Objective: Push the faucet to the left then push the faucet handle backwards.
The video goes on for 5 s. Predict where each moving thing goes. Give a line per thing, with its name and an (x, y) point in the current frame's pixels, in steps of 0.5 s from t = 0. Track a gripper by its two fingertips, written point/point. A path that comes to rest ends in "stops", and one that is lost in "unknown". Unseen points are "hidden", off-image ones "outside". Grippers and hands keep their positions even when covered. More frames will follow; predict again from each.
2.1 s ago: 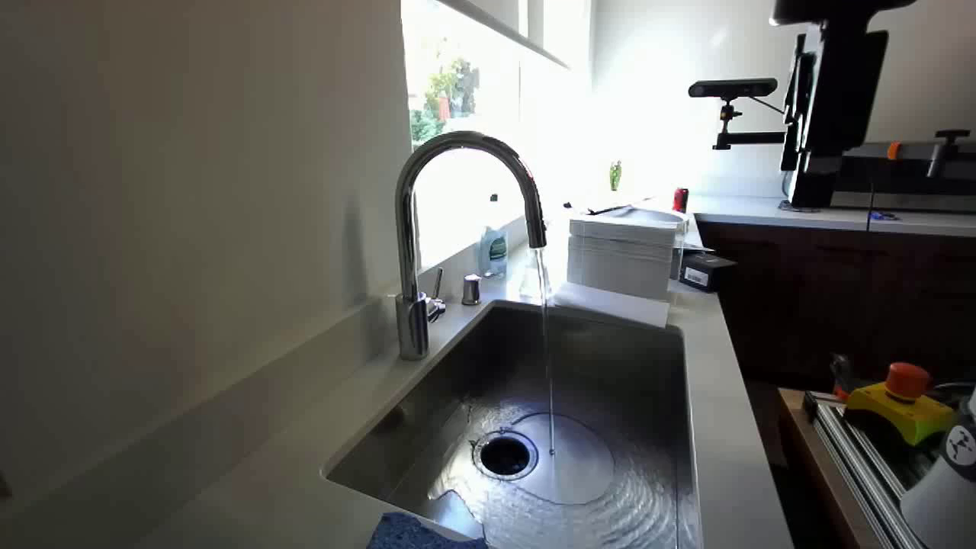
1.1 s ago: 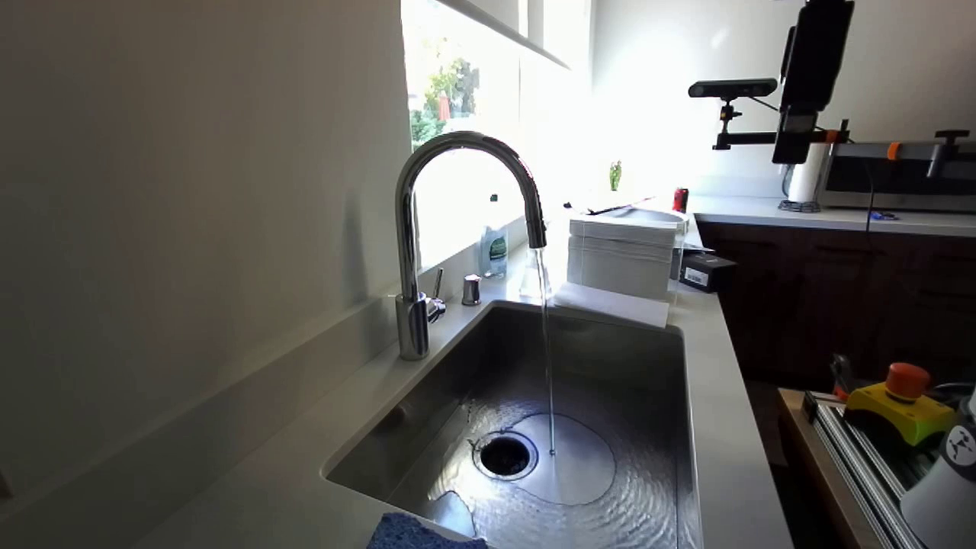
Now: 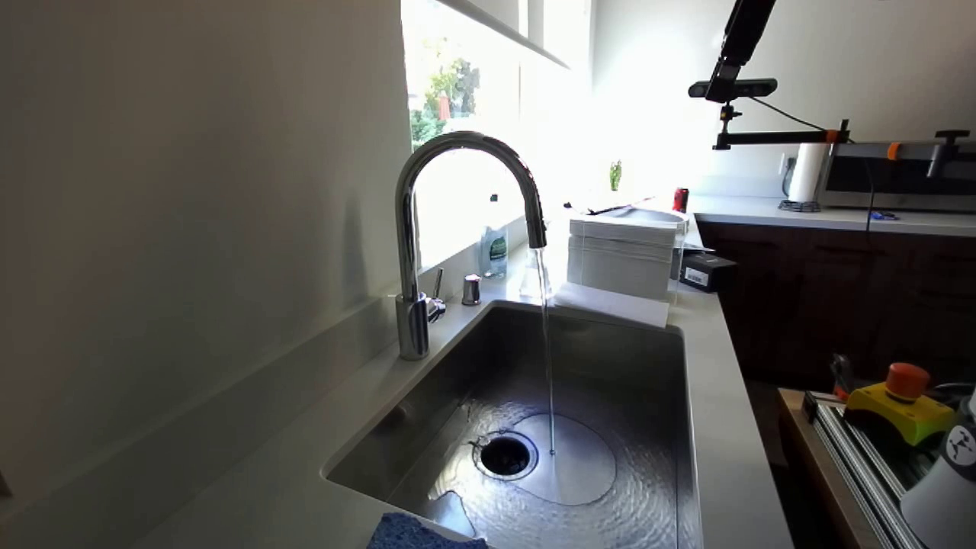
gripper: (716, 86)/(713, 102) (679, 113)/(679, 124) (632, 139)/(641, 146) (598, 151)/(614, 156) (564, 166)/(580, 172) (541, 175)/(556, 180) (526, 179)/(540, 183) (518, 182)/(532, 186) (509, 184)/(512, 184) (496, 187)/(483, 184) (490, 193)/(468, 189)

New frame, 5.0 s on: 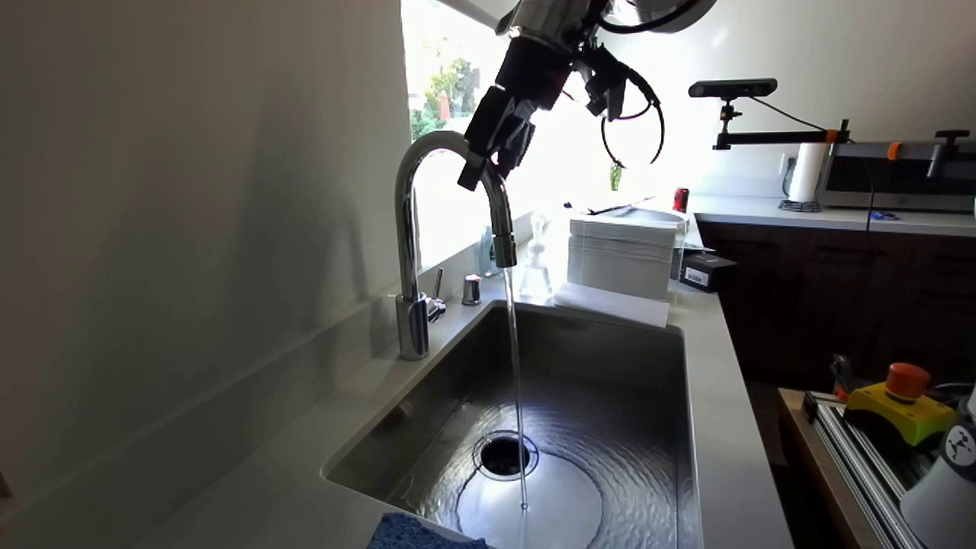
gripper: (490, 193)/(468, 189) (484, 195)/(454, 189) (485, 192)/(452, 185) (514, 170)/(480, 162) (567, 132)/(543, 128) (585, 148)/(574, 151) (581, 157)/(570, 161) (573, 178)/(561, 183) (523, 205)/(515, 208) (497, 230)/(489, 232) (488, 241)/(479, 243)

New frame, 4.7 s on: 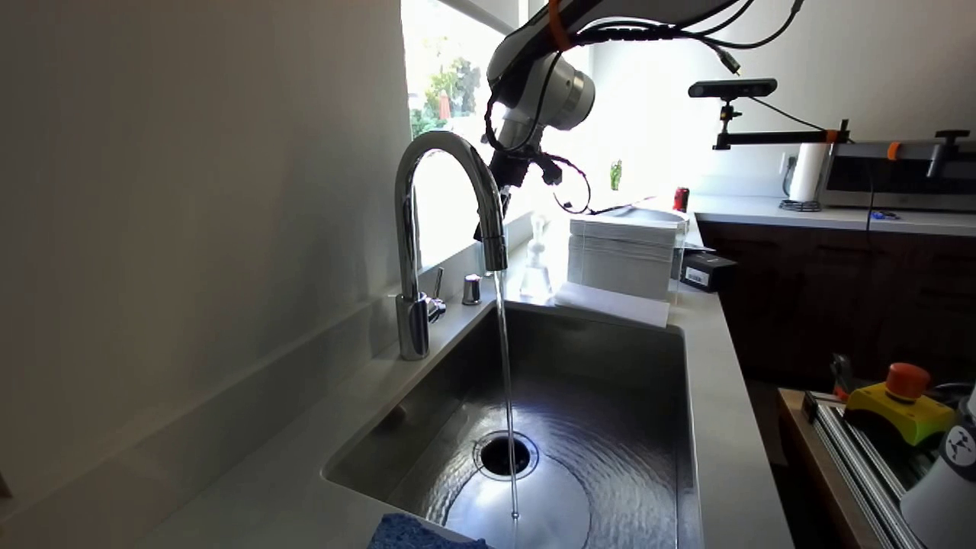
gripper: (489, 239)/(480, 241) (488, 241)/(478, 243) (463, 257)/(451, 256) (438, 268)/(425, 266) (431, 273)/(417, 270) (435, 276)/(420, 270) (437, 279)/(422, 274) (433, 278)/(425, 276) (430, 278)/(423, 276) (430, 279)/(418, 277) (441, 270)/(422, 268)

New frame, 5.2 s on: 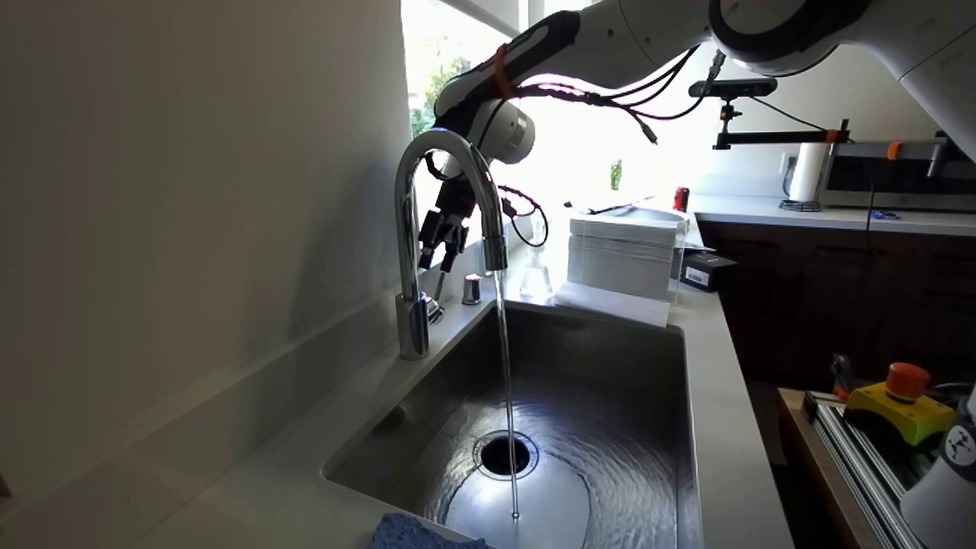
chrome gooseneck faucet: (442, 229) (442, 229) (442, 229) (442, 229) (442, 229) (439, 230) (434, 231) (422, 235) (414, 238) stops

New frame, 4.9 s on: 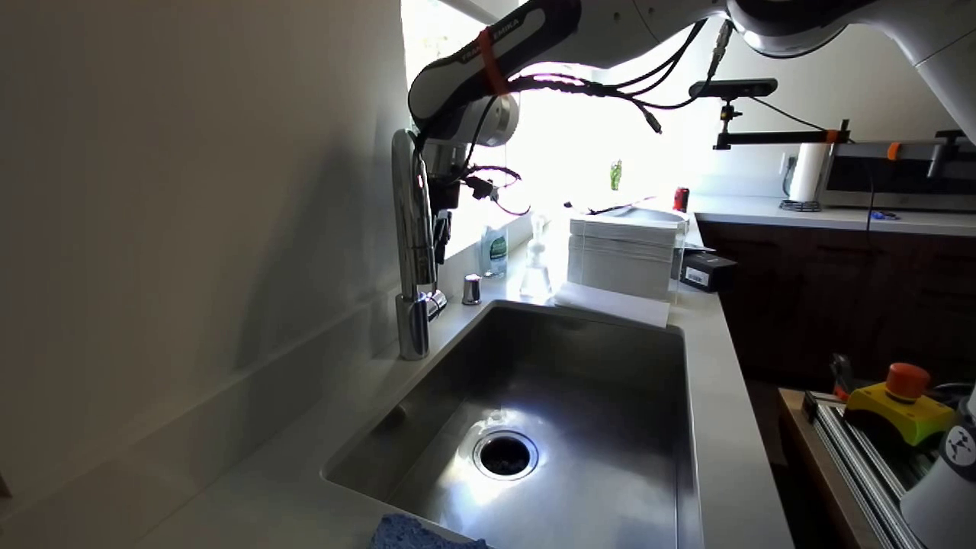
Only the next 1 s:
gripper: (438, 263)/(427, 272) (443, 252)/(428, 260) (462, 235)/(446, 243)

